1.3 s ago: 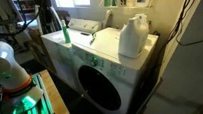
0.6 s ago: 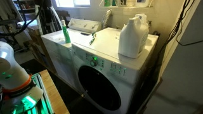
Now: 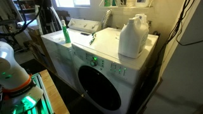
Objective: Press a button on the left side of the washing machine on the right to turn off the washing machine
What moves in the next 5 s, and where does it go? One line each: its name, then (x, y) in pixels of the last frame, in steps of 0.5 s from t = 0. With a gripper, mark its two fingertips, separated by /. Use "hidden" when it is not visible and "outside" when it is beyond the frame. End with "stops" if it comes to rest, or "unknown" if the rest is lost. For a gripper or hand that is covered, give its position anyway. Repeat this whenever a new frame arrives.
gripper: (49, 30)/(45, 27) (62, 40)/(56, 37) (73, 54)/(65, 50) (78, 58)/(70, 54) (78, 59)/(70, 54) (79, 64)/(74, 59) (81, 64)/(79, 63) (83, 64)/(82, 64) (85, 64)/(85, 63) (86, 63)/(86, 63) (87, 63)/(86, 63)

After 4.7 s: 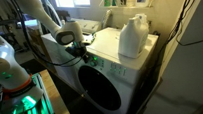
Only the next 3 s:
gripper: (86, 63)/(86, 63) (87, 63)/(86, 63) (86, 64)/(85, 64) (72, 66)/(71, 65) (57, 55)/(53, 51) (52, 45)/(48, 39) (52, 45)/(48, 39)

